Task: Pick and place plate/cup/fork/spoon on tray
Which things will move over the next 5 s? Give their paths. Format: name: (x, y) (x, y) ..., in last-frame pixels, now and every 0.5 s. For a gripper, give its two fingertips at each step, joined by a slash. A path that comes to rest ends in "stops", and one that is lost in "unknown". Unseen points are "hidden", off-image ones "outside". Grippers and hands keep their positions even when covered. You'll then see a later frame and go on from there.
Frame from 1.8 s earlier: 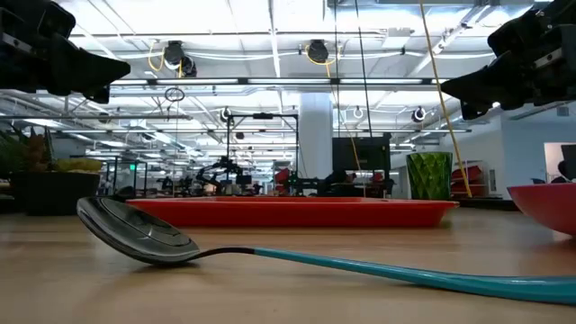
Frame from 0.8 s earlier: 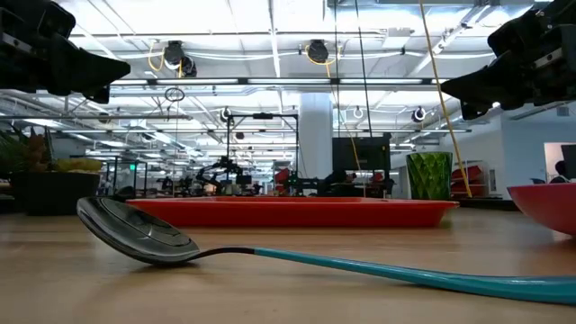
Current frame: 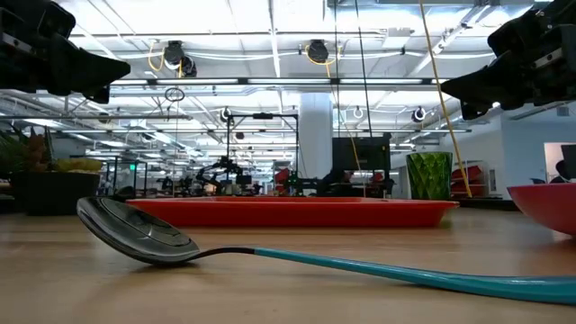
robot's left gripper: (129, 69)/(128, 68) (129, 69)/(128, 68) (132, 62)/(131, 61) (130, 28)/(129, 26) (133, 18)/(132, 16) (166, 4)/(165, 3) (183, 82)/(182, 82) (220, 137)/(223, 135) (180, 158)/(198, 158) (177, 181)/(201, 182) (170, 207)/(192, 212)
robot's right gripper: (444, 93)/(444, 93) (444, 93)/(444, 93) (444, 92)/(444, 92) (442, 78)/(442, 78) (441, 70)/(441, 70) stops

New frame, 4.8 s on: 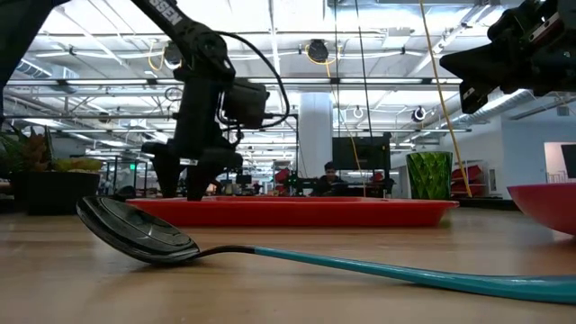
red tray: (292, 212) (293, 212) (286, 216) (265, 219) (267, 220) (272, 220) stops
metal spoon with teal handle: (324, 257) (324, 257) (324, 257) (324, 257) (324, 257) (245, 251) (234, 250) stops
robot's left gripper: (169, 206)/(191, 211) (176, 208)/(197, 213) (185, 210)/(193, 211) (182, 208)/(187, 210) (206, 207)/(210, 209) (226, 205)/(227, 208) (251, 197)/(250, 201) (260, 189)/(258, 194) (250, 158)/(251, 161) (235, 164)/(239, 160) (218, 201)/(220, 200)

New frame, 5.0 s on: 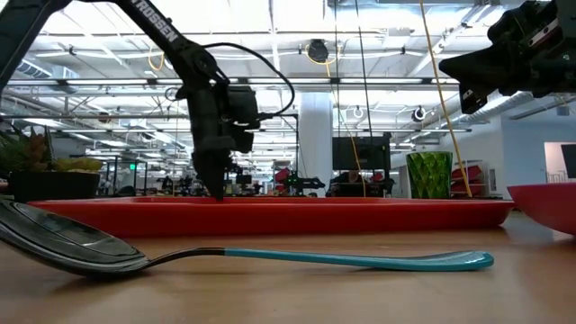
red tray: (271, 217) (273, 215) (275, 214) (269, 213) (268, 214) (279, 215) (290, 216) (298, 217) (301, 216) (305, 216) (311, 216)
round pink-red plate: (560, 207) (560, 207) (560, 207) (560, 207) (560, 207) (565, 203) (570, 199) (573, 196) (573, 195) (574, 195) hidden
robot's left gripper: (218, 201)/(220, 200) (220, 207)/(221, 207) (226, 205)/(226, 205) (227, 204)/(226, 204) (232, 204)/(231, 204) (236, 204)/(235, 204) (239, 204)/(238, 205) (241, 203)/(241, 204) (247, 202)/(246, 202) (251, 200)/(250, 201) (259, 196)/(259, 197)

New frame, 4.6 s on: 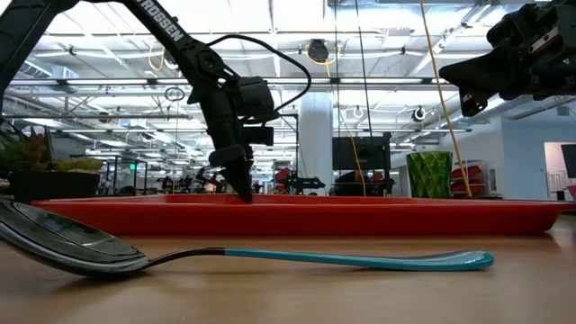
red tray: (306, 216) (312, 216) (318, 215) stops
robot's left gripper: (251, 200)/(251, 201) (260, 195)/(259, 197) (257, 196)/(256, 199) (257, 197)/(255, 200) (260, 182)/(260, 186) (288, 134)/(287, 133) (365, 27)/(367, 12) (318, 31)/(318, 25) outside outside (261, 8)/outside
robot's right gripper: (441, 80)/(441, 80) (441, 80)/(441, 80) (441, 80)/(441, 80) (441, 80)/(441, 80) (441, 80)/(441, 80) (441, 80)/(441, 80) (441, 70)/(441, 70) outside outside outside (506, 70)/(490, 85)

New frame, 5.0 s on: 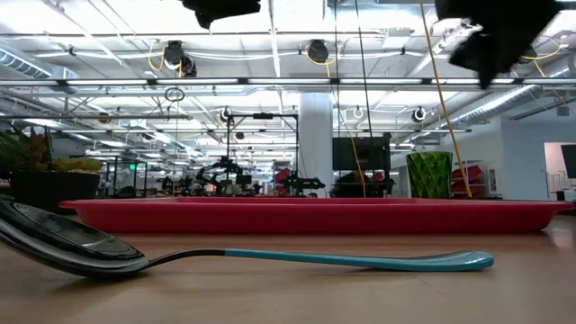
round pink-red plate: hidden hidden hidden hidden hidden hidden (570, 133) (519, 59) (427, 62) (345, 115) (311, 158)
robot's left gripper: (261, 8)/outside (259, 14)/(260, 5) (258, 17)/(259, 7) (258, 18)/(259, 9) (258, 18)/(259, 9) (258, 17)/(259, 7) (259, 15)/(260, 5) (260, 13)/(261, 3) (261, 6)/outside (259, 13)/(260, 4) (246, 25)/(247, 16)
robot's right gripper: (506, 70)/(490, 85) outside outside outside outside outside outside (533, 94)/(533, 94) (390, 91)/(390, 91) (347, 132)/(347, 132) (336, 164)/(336, 164)

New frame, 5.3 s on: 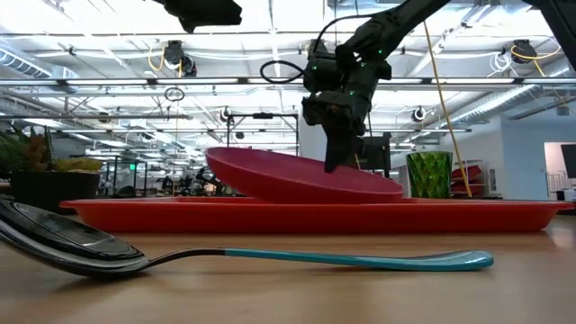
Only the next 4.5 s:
round pink-red plate: (304, 177) (306, 179) (307, 183) (304, 190) stops
robot's left gripper: (242, 21)/(242, 12) (242, 22)/(242, 14) (241, 24)/(241, 16) (240, 24)/(240, 15) (233, 35)/(232, 27) (209, 72)/(209, 66) (187, 95)/(188, 90) (182, 106)/(186, 103) stops
robot's right gripper: (331, 165)/(331, 165) (334, 166)/(334, 166) (335, 167)/(335, 167) (332, 166)/(333, 168) (341, 175)/(342, 176) (351, 143)/(351, 144) (423, 153)/(424, 154) (464, 173)/(465, 174) (478, 185)/(479, 186) (486, 190)/(487, 190)

